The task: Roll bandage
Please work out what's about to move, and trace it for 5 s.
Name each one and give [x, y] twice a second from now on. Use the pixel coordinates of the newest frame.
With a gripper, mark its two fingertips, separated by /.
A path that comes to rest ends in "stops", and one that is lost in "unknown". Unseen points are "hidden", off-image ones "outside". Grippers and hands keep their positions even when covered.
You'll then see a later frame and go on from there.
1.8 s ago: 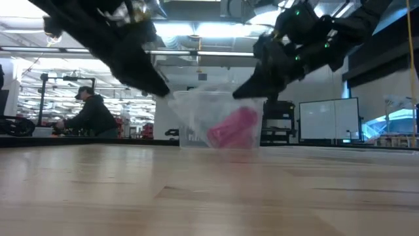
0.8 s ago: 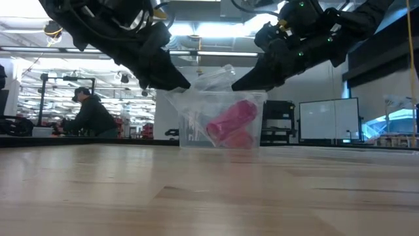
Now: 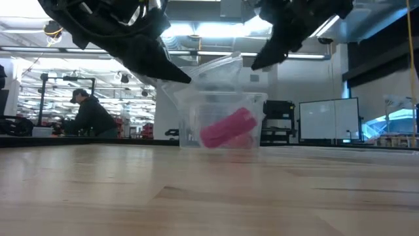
pink bandage roll in zip bag: [215, 105] [211, 106] [210, 107] [213, 88] [218, 64] [223, 75] [214, 81] [206, 91] [215, 108] [225, 122] [223, 122]
robot's left gripper: [189, 83]/[189, 83] [189, 82]/[189, 82] [191, 79]/[191, 80] [191, 79]/[191, 79] [169, 60]/[169, 60] [157, 60]/[158, 60] [155, 64]/[155, 64] stops
robot's right gripper: [255, 58]/[253, 65] [228, 37]/[228, 52] [222, 54]/[224, 66] [221, 60]/[221, 61] [227, 19]/[227, 19] [224, 48]/[224, 48] [212, 50]/[212, 51] [208, 59]/[209, 60] [218, 70]/[219, 71] [229, 92]/[231, 93] [227, 93]/[229, 93]

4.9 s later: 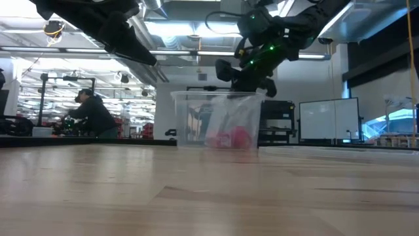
clear lid with black handle: [334, 153] [334, 153] [334, 153] [333, 153] [329, 153] [315, 155] [313, 156] [313, 156] [314, 156] [318, 145] [322, 134]
robot's left gripper: [155, 64]/[155, 63] [155, 64]/[155, 63] [155, 65]/[155, 64] [168, 89]/[169, 88] [183, 131]/[184, 130] [191, 156]/[194, 155] [229, 144]/[233, 145] [258, 139]/[256, 150] [258, 150]/[256, 162] stops
robot's right gripper: [228, 92]/[230, 93] [226, 89]/[230, 90] [237, 57]/[245, 59] [298, 76]/[300, 79] [346, 146]/[347, 146] [312, 136]/[312, 143] [323, 119]/[324, 122] [333, 129]/[336, 138] [329, 134]/[332, 144] [321, 122]/[324, 134] [329, 138]/[330, 154]

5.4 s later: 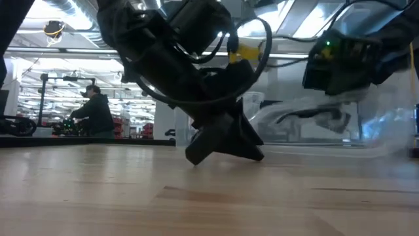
clear lid with black handle: [325, 125] [318, 118] [307, 88] [304, 79] [307, 92] [309, 100] [305, 98] [296, 91] [292, 87] [291, 85] [281, 78]
robot's left gripper: [258, 151]/[258, 162] [258, 149]/[259, 160] [255, 86]/[260, 93] [254, 82]/[262, 83] [253, 98]/[261, 99] [253, 98]/[261, 100] [262, 108]/[275, 105] [272, 107]/[284, 98] [277, 95]/[289, 85] [274, 87]/[286, 75] [271, 86]/[281, 77]
robot's right gripper: [325, 95]/[318, 123] [317, 95]/[314, 113] [303, 67]/[302, 72] [308, 52]/[307, 54] [318, 75]/[315, 77] [313, 66]/[311, 68] [304, 65]/[303, 66] [294, 50]/[294, 51] [291, 47]/[291, 48] [289, 43]/[289, 44] [286, 39]/[286, 40]

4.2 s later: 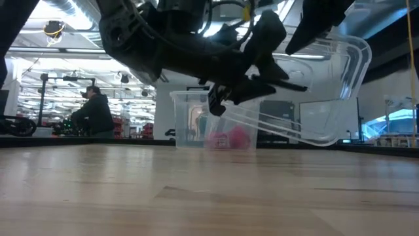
clear lid with black handle: [291, 86] [291, 85] [275, 73] [258, 60] [241, 47] [207, 37] [188, 43] [190, 58] [198, 70] [204, 82] [209, 91]
robot's left gripper: [276, 90]/[288, 79] [270, 94]/[281, 82] [275, 82]/[279, 78] [275, 71]/[277, 70] [231, 50]/[232, 50] [192, 25]/[192, 25] [175, 49]/[175, 49] [179, 48]/[179, 48] [198, 72]/[198, 73] [208, 88]/[207, 88] [211, 88]/[211, 89]
robot's right gripper: [288, 45]/[288, 46] [288, 41]/[288, 43] [286, 38]/[286, 40] outside/[302, 10] outside/[321, 1] [311, 30]/[312, 37] [286, 73]/[291, 73] [261, 106]/[265, 107] [253, 109]/[257, 111] stops

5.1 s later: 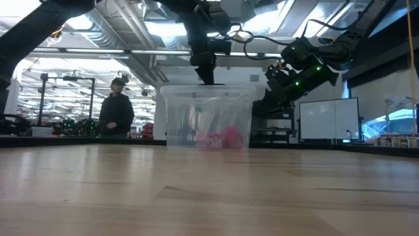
robot's left gripper: [211, 88]/[211, 89] [210, 84]/[209, 85] [203, 42]/[203, 40] [177, 28]/[177, 28] [156, 26]/[156, 26] [143, 15]/[143, 15] [135, 43]/[135, 43] [119, 50]/[119, 50] [114, 58]/[114, 58] stops
robot's right gripper: [251, 108]/[255, 110] [252, 107]/[256, 110] [268, 78]/[271, 82] [271, 41]/[271, 47] [274, 17]/[274, 18] [313, 24]/[312, 24] [326, 40]/[326, 41] [329, 49]/[328, 50] [330, 57]/[329, 58] [339, 44]/[338, 45] [334, 54]/[333, 55]

